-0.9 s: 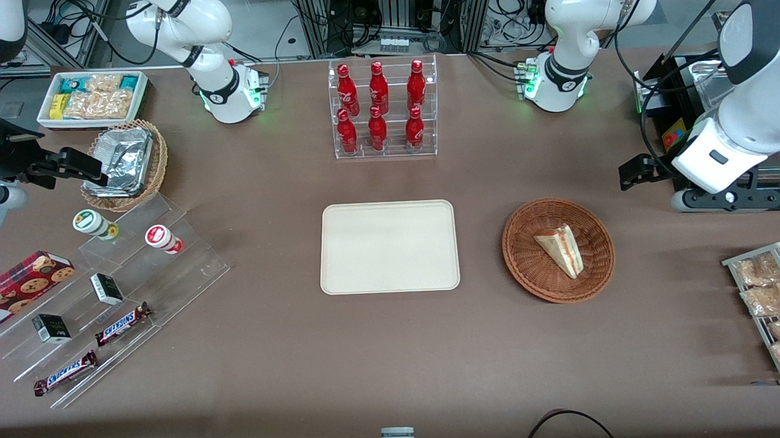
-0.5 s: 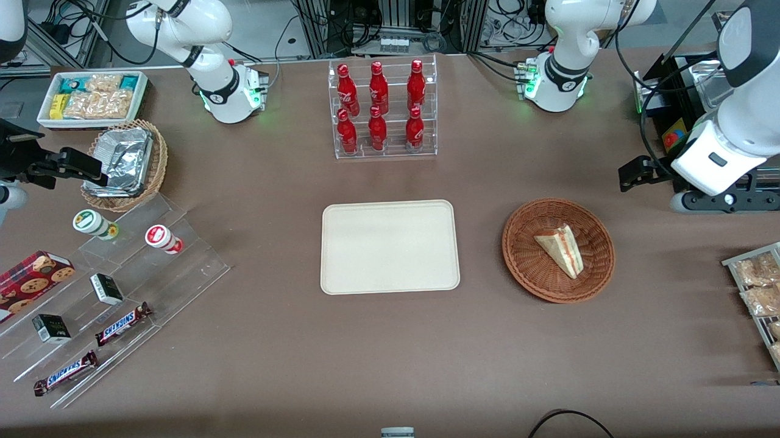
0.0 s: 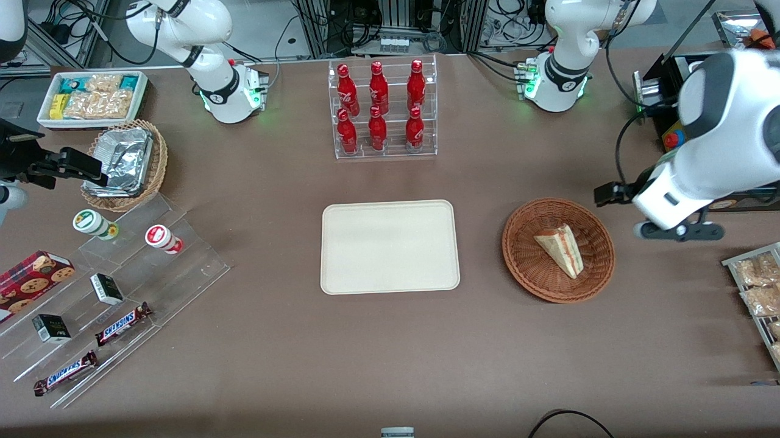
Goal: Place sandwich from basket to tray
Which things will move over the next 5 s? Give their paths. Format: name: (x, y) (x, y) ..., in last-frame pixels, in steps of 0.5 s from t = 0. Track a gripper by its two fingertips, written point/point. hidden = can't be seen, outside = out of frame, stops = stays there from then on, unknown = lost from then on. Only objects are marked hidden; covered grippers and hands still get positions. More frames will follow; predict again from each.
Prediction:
triangular sandwich: (561, 249) (561, 249) (561, 249) (561, 249) (561, 249) (561, 249) (567, 250) (570, 252) (553, 253) (497, 253) (438, 249)
gripper: (599, 203)/(644, 203) (570, 224)/(608, 221) (564, 240)/(596, 225) (557, 243)/(583, 223) (551, 243)/(576, 224) (549, 243)/(569, 227) (560, 240)/(567, 234) (569, 237)/(574, 234) (552, 238)/(558, 235) (495, 234)/(501, 232) (437, 226)/(443, 225)

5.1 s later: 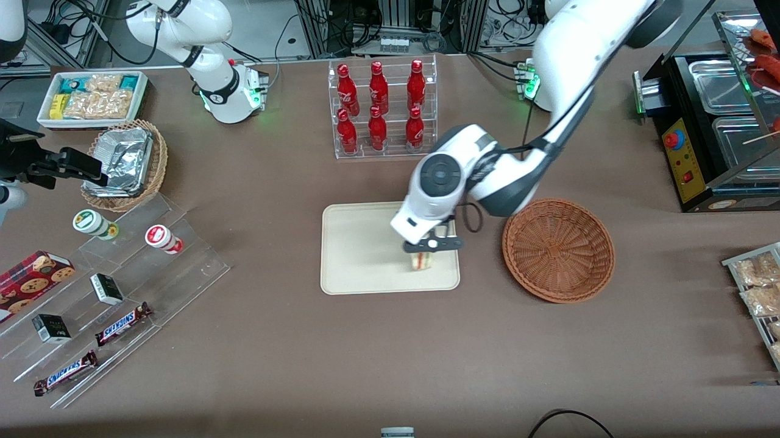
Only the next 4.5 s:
triangular sandwich: (420, 247) (397, 251) (394, 251) stops
gripper: (421, 225)/(426, 224) (394, 233)/(400, 232) (393, 236)/(398, 235) (387, 233)/(397, 232) (370, 241)/(403, 237) (383, 246)/(418, 239) (436, 257)/(474, 248) (496, 264)/(536, 257) (524, 255)/(565, 251) (576, 225)/(621, 230)

